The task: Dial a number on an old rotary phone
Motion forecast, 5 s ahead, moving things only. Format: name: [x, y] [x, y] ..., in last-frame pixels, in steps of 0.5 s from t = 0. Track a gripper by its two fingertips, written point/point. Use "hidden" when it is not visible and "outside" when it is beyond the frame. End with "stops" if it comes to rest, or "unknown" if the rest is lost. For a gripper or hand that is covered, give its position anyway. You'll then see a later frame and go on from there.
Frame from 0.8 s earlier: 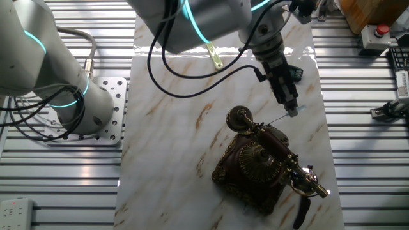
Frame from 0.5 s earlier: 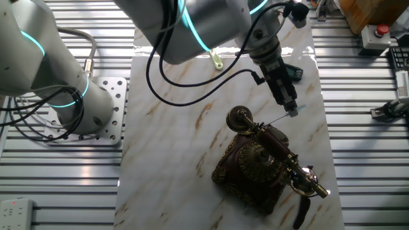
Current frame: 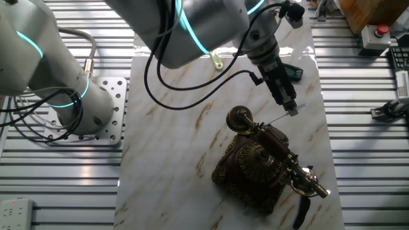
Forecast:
small screwdriver with clear handle: [288, 114] [288, 114] [289, 114] [289, 114] [290, 116] [291, 118] [283, 107] [285, 98] [284, 97] [281, 96] [277, 99]
gripper: [292, 111]/[293, 113] [292, 111]/[293, 113] [293, 111]/[294, 113] [293, 111]/[294, 113] [290, 107]/[291, 109] [297, 115]/[298, 117] [289, 105]/[291, 107] [284, 93]/[286, 95] [291, 102]/[292, 105] [289, 100]/[289, 102] [289, 100]/[289, 103]

